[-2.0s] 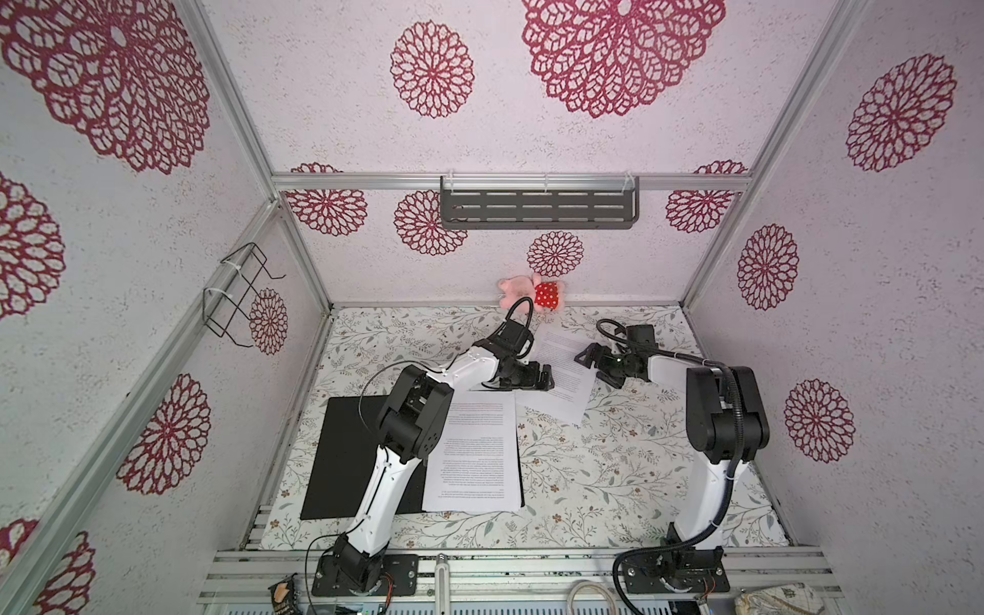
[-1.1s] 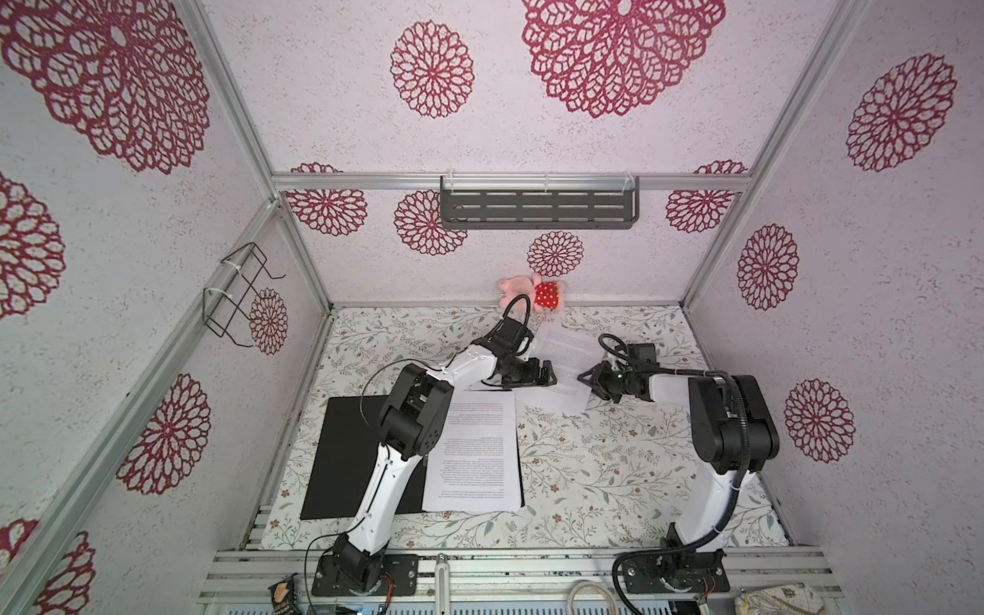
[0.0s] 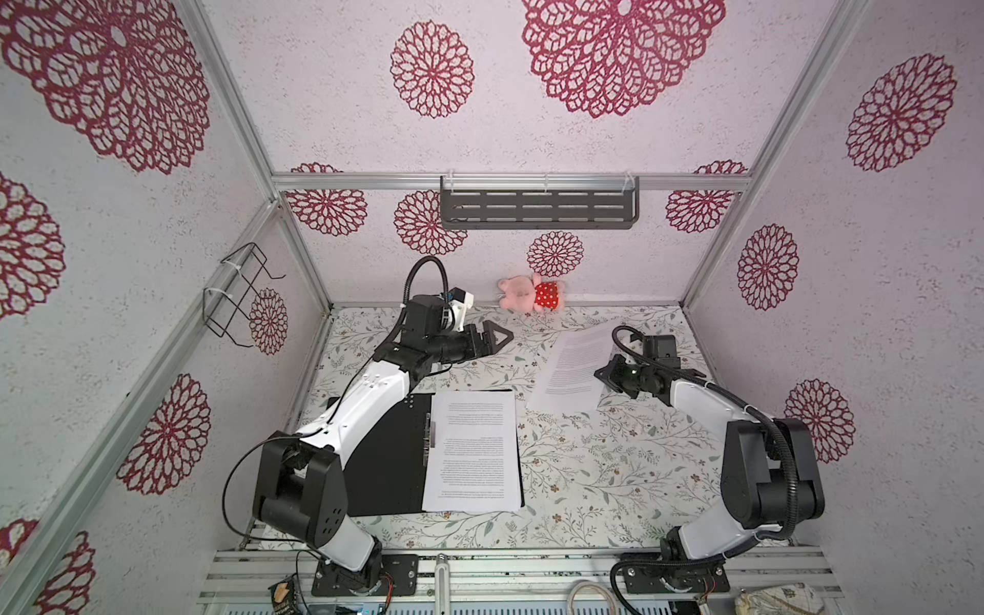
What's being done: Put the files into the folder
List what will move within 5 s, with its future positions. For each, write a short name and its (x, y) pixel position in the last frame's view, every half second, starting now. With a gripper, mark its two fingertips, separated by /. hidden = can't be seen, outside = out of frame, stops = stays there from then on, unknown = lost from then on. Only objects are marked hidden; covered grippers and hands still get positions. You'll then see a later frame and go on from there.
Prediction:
printed white paper sheet: (573, 369) (557, 391) (527, 380) (486, 412) (484, 443) (479, 446) stops
robot's left gripper: (486, 344)/(511, 335) (428, 391)/(461, 384) (412, 407)/(447, 402) (402, 409)/(440, 404) (404, 415)/(441, 408) (404, 422)/(441, 415) (405, 423)/(442, 415) (406, 423)/(443, 416) (408, 424)/(444, 416) (410, 446)/(443, 429) (412, 444)/(438, 424)
robot's right gripper: (595, 373)/(596, 374) (566, 366)/(567, 366) (521, 363)/(523, 364) (509, 412)/(510, 412) (515, 441)/(516, 441) (508, 445)/(509, 445) (505, 448)/(506, 449) (503, 450)/(505, 450) (498, 451)/(500, 451) (492, 450)/(505, 454) (498, 441)/(527, 447)

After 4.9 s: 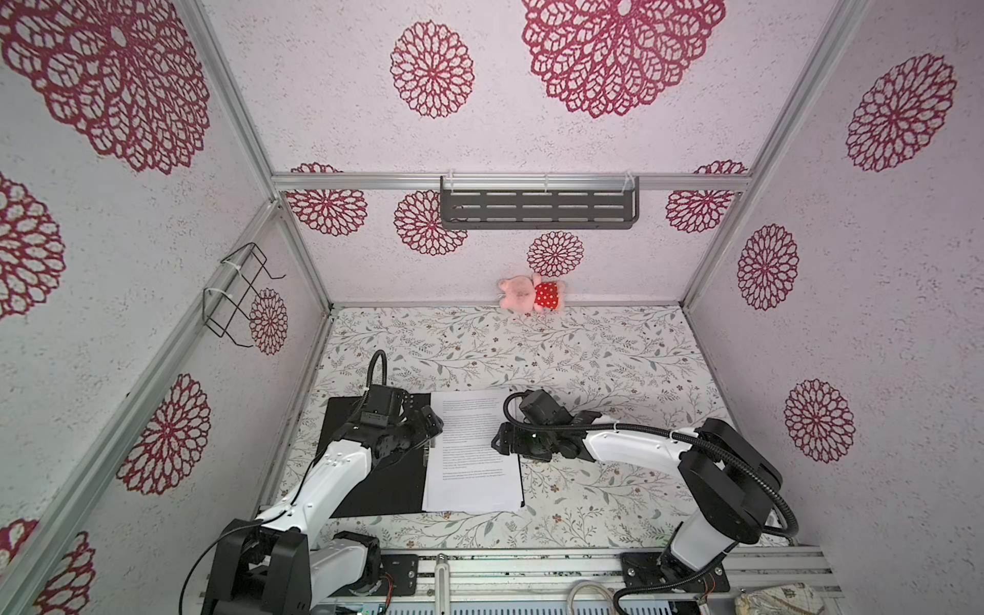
printed white paper sheet: (474, 449) (474, 449) (474, 449) (501, 441) (533, 433) (555, 430) stops
open black folder with papers: (417, 452) (417, 452) (417, 452) (447, 441) (480, 433) (500, 433) stops
robot's left gripper: (412, 445)/(443, 423) (414, 437)/(416, 435) (422, 437)/(423, 437) (447, 427)/(448, 427) (485, 416)/(486, 416) (505, 418)/(506, 418) (500, 421)/(507, 415) (472, 412)/(480, 404) (452, 444)/(462, 436) stops
robot's right gripper: (493, 443)/(522, 449) (511, 435)/(540, 444) (505, 425)/(532, 435) (515, 410)/(540, 422) (551, 395)/(575, 410) (569, 390)/(593, 405) (575, 390)/(600, 405) (538, 364)/(565, 368) (496, 392)/(521, 392) (489, 390)/(513, 390) (488, 394)/(512, 395)

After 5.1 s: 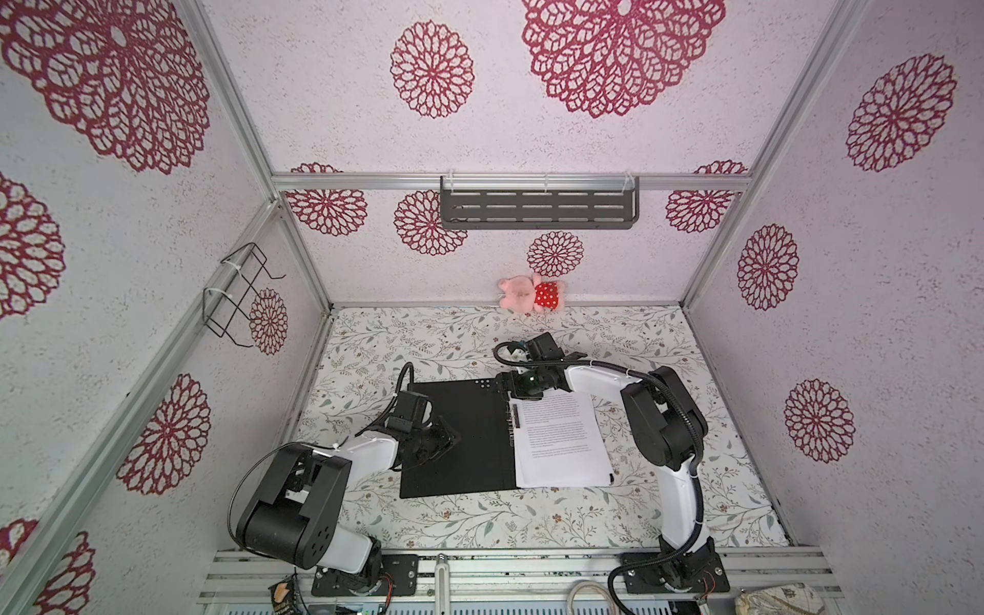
robot's right gripper: (487, 395)/(511, 395) (485, 394)/(508, 396) (486, 397)/(508, 398) (497, 407)/(520, 406) (569, 410)/(601, 422) (580, 434)/(612, 450) (577, 435)/(608, 451) (576, 435)/(606, 452) (571, 439)/(603, 454) (575, 438)/(610, 454) (532, 394)/(561, 398)

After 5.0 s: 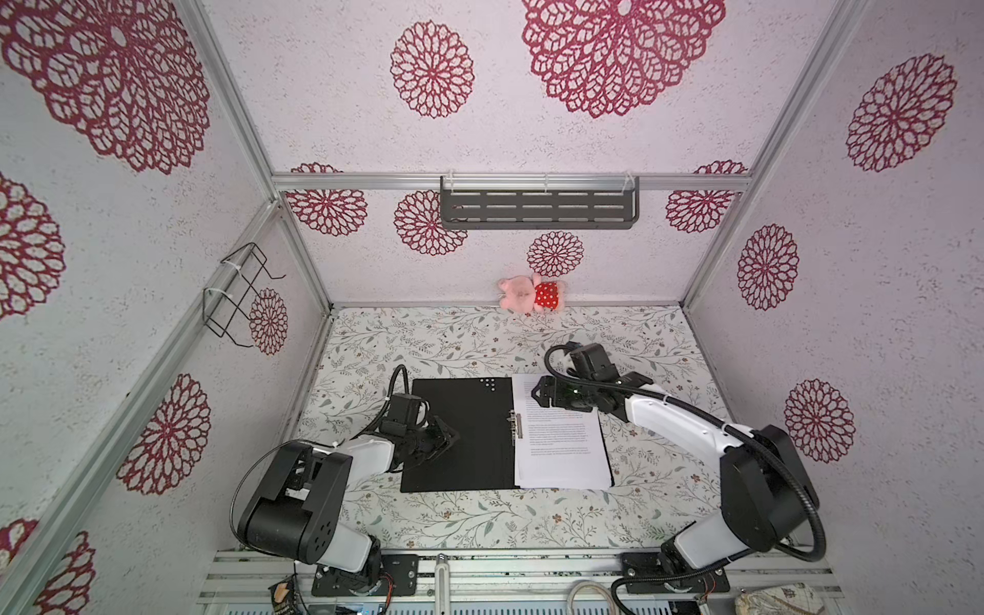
printed white paper sheet: (558, 430) (558, 430) (558, 429) (560, 427) (571, 418) (580, 411) (587, 404) (587, 404) (589, 406) (594, 411) (598, 416)
open black folder with papers: (504, 434) (504, 434) (503, 434) (505, 433) (517, 429) (527, 424) (535, 420) (535, 420) (537, 419) (543, 418) (546, 420)
robot's left gripper: (451, 443)/(459, 436) (443, 449)/(453, 439) (390, 467)/(418, 438) (397, 481)/(426, 451) (432, 477)/(460, 451) (433, 456)/(466, 436) (470, 439)/(502, 426) (474, 443)/(505, 430) (475, 437)/(505, 424) (474, 430)/(501, 413) (474, 429)/(500, 411)
robot's right gripper: (532, 394)/(561, 398) (497, 404)/(519, 403) (496, 413)/(519, 411) (501, 412)/(531, 412) (526, 408)/(555, 413) (543, 394)/(562, 401) (544, 399)/(553, 405) (544, 402)/(549, 406) (547, 408)/(549, 410) (555, 414)/(556, 415) (561, 425)/(562, 426)

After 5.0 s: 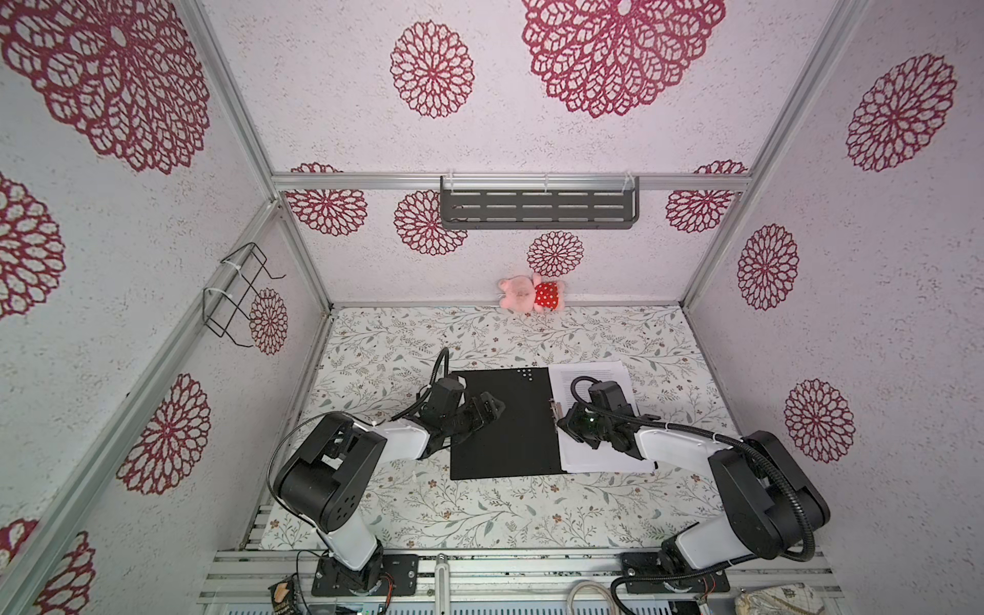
printed white paper sheet: (598, 417) (598, 417) (598, 416) (596, 415) (594, 416) (592, 416) (590, 417) (591, 416) (591, 413) (583, 408) (574, 403)
open black folder with papers: (546, 420) (546, 420) (546, 419) (544, 417) (542, 418) (539, 419) (538, 420) (539, 420) (539, 419) (530, 413) (521, 407)
robot's left gripper: (474, 429)/(500, 411) (475, 428)/(499, 410) (475, 427)/(499, 409) (474, 424)/(498, 406) (474, 423)/(498, 405) (474, 420)/(498, 403) (436, 435)/(467, 417) (435, 465)/(466, 445) (446, 458)/(473, 437) (450, 438)/(473, 415) (451, 400)/(476, 382)
robot's right gripper: (561, 426)/(562, 426) (560, 435)/(562, 436) (561, 435)/(562, 436) (557, 429)/(558, 430) (557, 428)/(558, 429) (554, 427)/(570, 435) (601, 399)/(633, 417) (614, 414)/(642, 436) (612, 408)/(639, 427) (613, 405)/(640, 423) (590, 403)/(616, 417)

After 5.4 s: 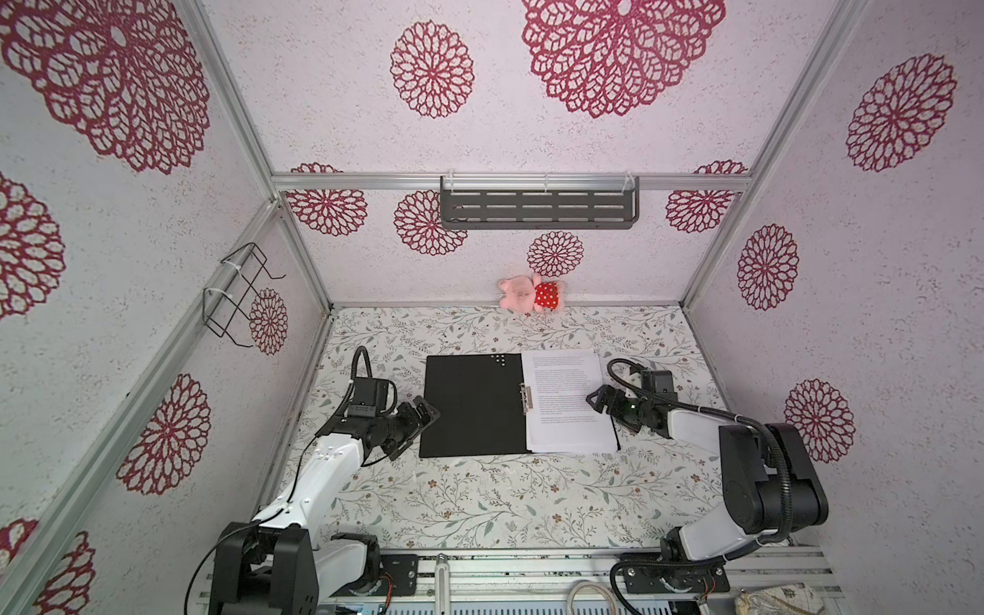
open black folder with papers: (515, 403) (510, 403) (510, 400) (503, 398) (503, 398) (503, 398) (504, 392) (507, 378) stops
robot's left gripper: (413, 440)/(439, 414) (413, 436)/(441, 413) (421, 424)/(446, 402) (438, 387)/(456, 366) (408, 447)/(434, 420) (406, 451)/(432, 425) (410, 439)/(431, 413) (430, 403)/(448, 383) (455, 380)/(480, 372) (502, 383)/(532, 390) (460, 382)/(486, 371)

